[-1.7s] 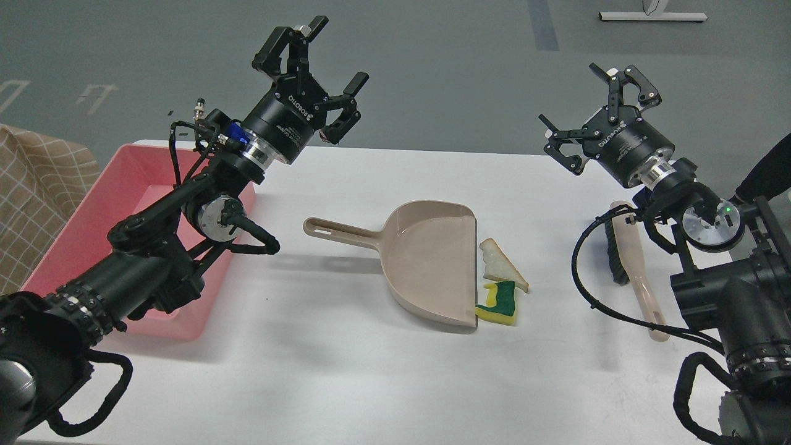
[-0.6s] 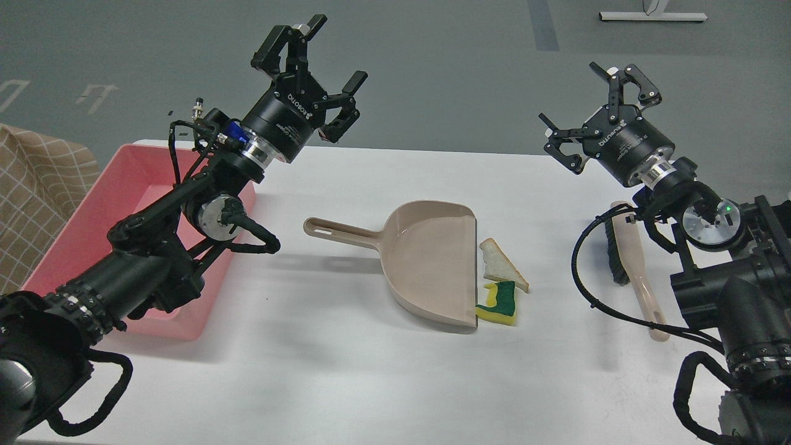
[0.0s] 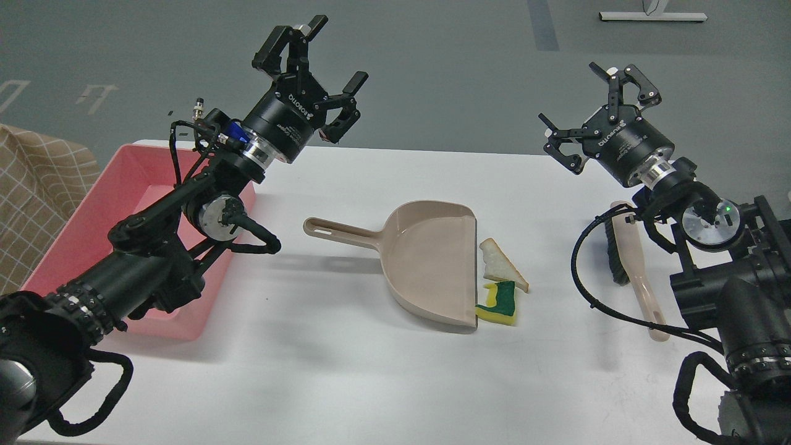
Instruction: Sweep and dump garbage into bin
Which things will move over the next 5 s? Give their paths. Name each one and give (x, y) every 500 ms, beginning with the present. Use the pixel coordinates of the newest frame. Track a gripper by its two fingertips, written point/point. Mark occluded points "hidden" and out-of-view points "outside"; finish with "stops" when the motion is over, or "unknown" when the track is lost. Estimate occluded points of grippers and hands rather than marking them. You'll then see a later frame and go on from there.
robot's left gripper: (326, 17)/(365, 70) (327, 17)/(367, 70) (344, 16)/(375, 72) (331, 65)/(348, 113) (326, 157)/(331, 188) (324, 210)/(322, 236) (328, 231)/(320, 256) (332, 219)/(321, 243) (343, 215)/(330, 238) (349, 205)/(337, 226) (361, 207)/(349, 226)

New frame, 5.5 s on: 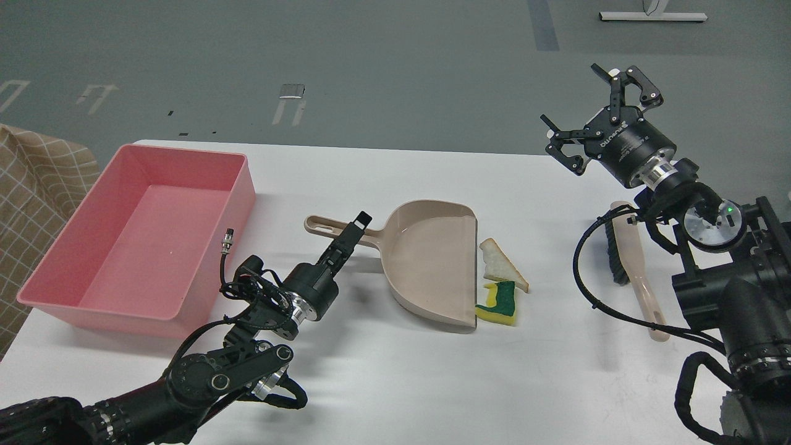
robot's left gripper: (369, 216)/(360, 229) (366, 220)/(364, 224) (367, 224)/(367, 224) (369, 222)/(369, 222) (374, 223)/(374, 223) (374, 219)/(374, 219) (368, 225)/(368, 225) (368, 231)/(368, 231) stops
robot's right gripper: (596, 65)/(548, 111) (596, 65)/(547, 112) (596, 66)/(547, 112) (590, 62)/(549, 115) (583, 72)/(576, 131) (603, 141)/(630, 183) (631, 210)/(672, 240) (647, 250)/(692, 279) (648, 271)/(693, 301) (637, 276)/(676, 303) (626, 291)/(664, 311)

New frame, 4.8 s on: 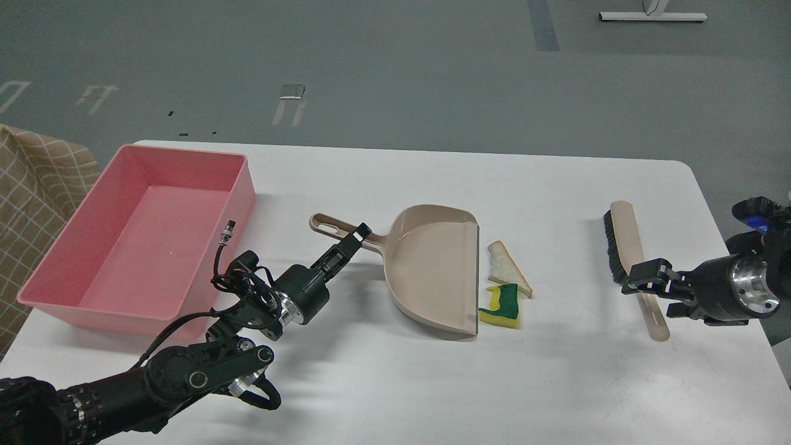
beige hand brush: (633, 265) (633, 265) (632, 265) (628, 261) (618, 256) (611, 293) (557, 297) (510, 297) (464, 261) (466, 212) (502, 171)
triangular bread slice: (507, 269) (507, 269) (507, 269) (507, 269) (507, 269) (507, 269) (507, 269) (468, 263) (439, 264) (435, 265) (431, 258)
yellow and green sponge: (501, 305) (501, 305) (501, 305) (501, 305) (501, 305) (501, 305) (501, 305) (473, 317) (446, 308) (448, 307) (446, 298)
robot's right gripper: (625, 289)/(665, 312) (623, 294)/(657, 311) (624, 301)/(647, 311) (635, 305)/(635, 305) (622, 303)/(622, 303) (619, 342)/(619, 342) (571, 344)/(571, 344) (512, 342)/(512, 342) (472, 308)/(472, 308) (478, 258)/(478, 258) (507, 205)/(507, 205)

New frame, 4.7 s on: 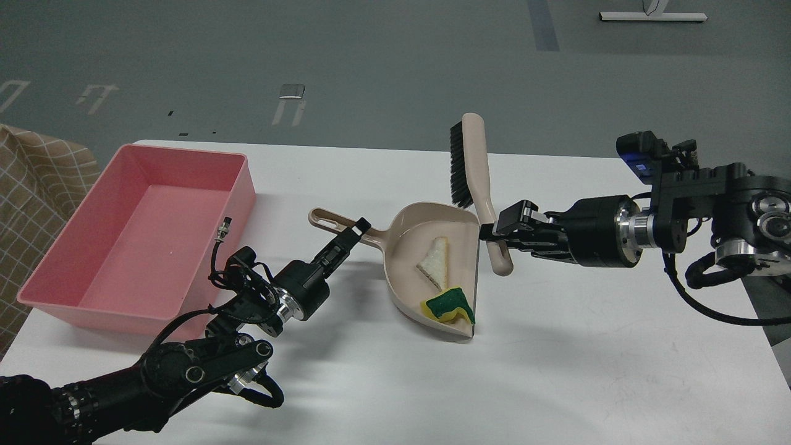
beige dustpan: (419, 261) (412, 249) (403, 229) (386, 197) (350, 167) (290, 140) (238, 134) (179, 136) (130, 150) (104, 166) (86, 175)
beige hand brush: (478, 187) (519, 159) (557, 139) (581, 135) (590, 138) stops
triangular bread slice: (435, 265) (429, 253) (421, 233) (405, 202) (370, 170) (313, 143) (263, 137) (205, 138) (156, 153) (130, 172) (118, 187)
yellow and green sponge: (449, 307) (445, 291) (441, 268) (428, 234) (394, 200) (338, 172) (289, 165) (234, 164) (188, 180) (162, 203) (164, 232)
robot's left gripper: (367, 226)/(367, 226) (354, 226)/(354, 226) (346, 199)/(346, 199) (323, 175)/(323, 175) (278, 145)/(278, 145) (212, 124)/(212, 124) (160, 111)/(160, 111) (88, 120)/(88, 120) (27, 123)/(27, 123) (20, 135)/(20, 135) outside
robot's right gripper: (490, 231)/(490, 231) (527, 202)/(527, 202) (561, 184)/(561, 184) (582, 180)/(582, 180) stops

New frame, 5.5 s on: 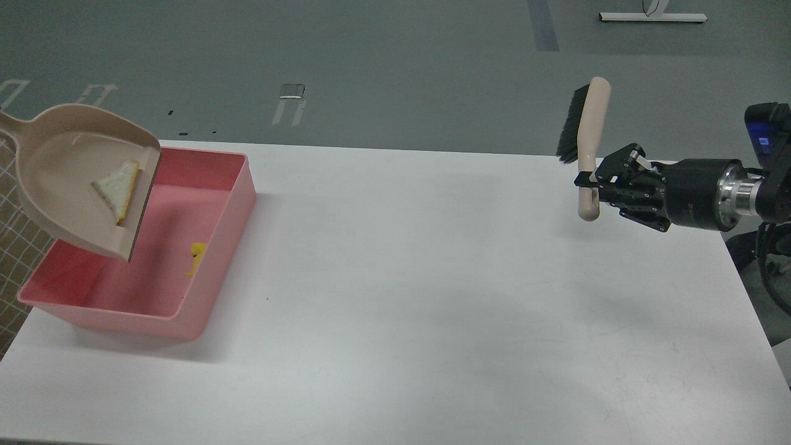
beige dustpan: (74, 172) (77, 169) (96, 135) (173, 122) (283, 162) (393, 202) (410, 221) (397, 230) (393, 237) (390, 242) (390, 245)
beige hand brush: (586, 141) (587, 142) (587, 141) (588, 149) (592, 164) (596, 180) (600, 207) (605, 226) (606, 235) (606, 243) (604, 248)
triangular bread slice: (119, 190) (154, 214) (166, 248) (156, 257) stops
robot's left gripper: outside (3, 97)/(3, 97) (4, 63)/(4, 63) outside (266, 64)/(266, 64) (348, 157)/(348, 157) (345, 184)/(345, 184) (337, 198)/(337, 198) (333, 206)/(333, 206) (332, 213)/(332, 213) (334, 206)/(331, 227)
robot's right gripper: (582, 185)/(582, 185) (583, 185)/(583, 185) (582, 185)/(582, 185) (582, 180)/(582, 180) (586, 180)/(586, 181) (593, 216)/(593, 216) (597, 260)/(597, 260) (604, 270)/(605, 270) (603, 279)/(605, 281) (601, 282)/(608, 288) (596, 274)/(623, 296)

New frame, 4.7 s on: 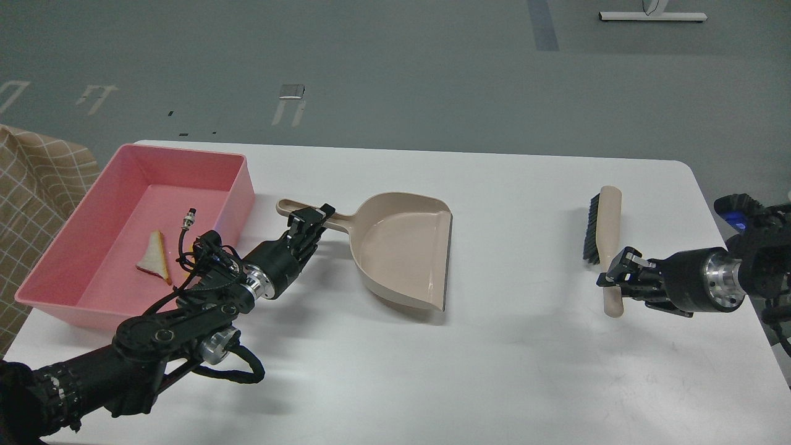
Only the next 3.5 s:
robot's left gripper: (333, 212)/(333, 214) (329, 206)/(326, 237) (323, 208)/(322, 242) (308, 220)/(309, 256) (291, 106)/(307, 152) outside/(288, 37) outside outside/(365, 10)
robot's right gripper: (598, 279)/(613, 291) (593, 267)/(628, 296) (590, 254)/(625, 283) (595, 231)/(634, 261) (618, 78)/(641, 129) outside outside/(557, 7) (598, 14)/(547, 62)

